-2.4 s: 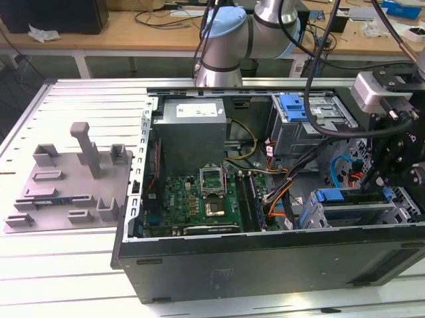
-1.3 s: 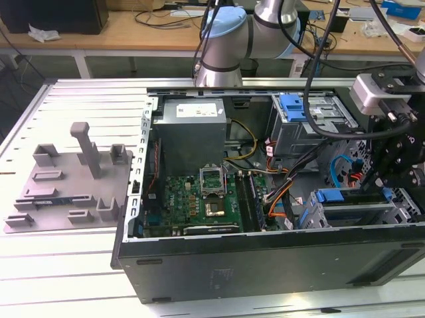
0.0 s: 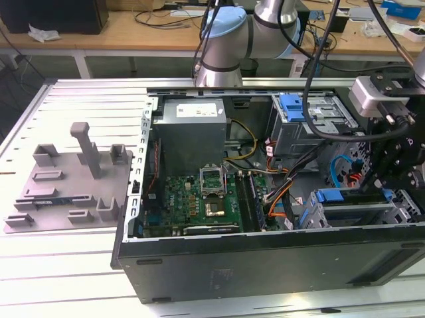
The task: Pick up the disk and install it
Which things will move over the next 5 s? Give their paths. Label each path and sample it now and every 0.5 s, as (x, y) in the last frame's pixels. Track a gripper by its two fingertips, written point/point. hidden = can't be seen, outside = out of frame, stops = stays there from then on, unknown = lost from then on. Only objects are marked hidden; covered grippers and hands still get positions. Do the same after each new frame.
gripper: (368, 186)/(369, 190) (367, 187)/(369, 190) (367, 187)/(369, 191) (368, 182)/(372, 190) (372, 177)/(376, 185) (378, 169)/(383, 177) (379, 168)/(383, 176) (379, 169)/(383, 176) (379, 169)/(383, 176) (379, 168)/(383, 176) (373, 158)/(378, 164)

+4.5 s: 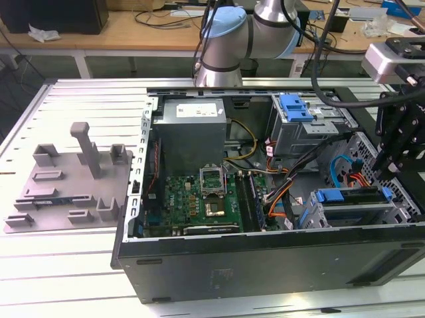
gripper: (379, 168)/(383, 176) (373, 158)/(378, 164) (371, 152)/(376, 158) (369, 148)/(374, 153) (368, 146)/(375, 154) (364, 150)/(372, 157) (360, 155)/(368, 162) (358, 156)/(367, 163) (357, 157)/(365, 164) (356, 158)/(364, 165) (354, 159)/(362, 166)

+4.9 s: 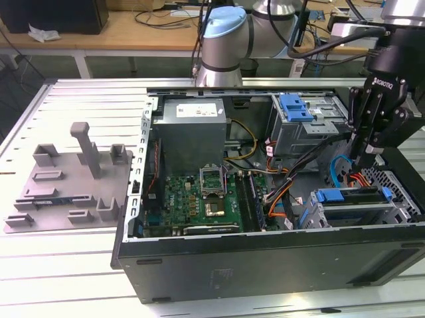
gripper: (355, 158)/(362, 165) (353, 159)/(360, 166) (353, 159)/(360, 166) (353, 160)/(360, 167) (355, 163)/(358, 165) (356, 163)/(358, 165) (356, 163)/(358, 165) (356, 163)/(358, 165) (356, 162)/(357, 164) (359, 166)/(361, 168) (363, 170)/(365, 173)

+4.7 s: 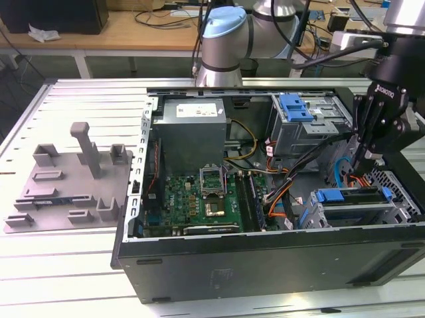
gripper: (361, 168)/(363, 171) (364, 171)/(365, 173) (361, 174)/(362, 177) (361, 176)/(363, 179) (360, 177)/(362, 180) stops

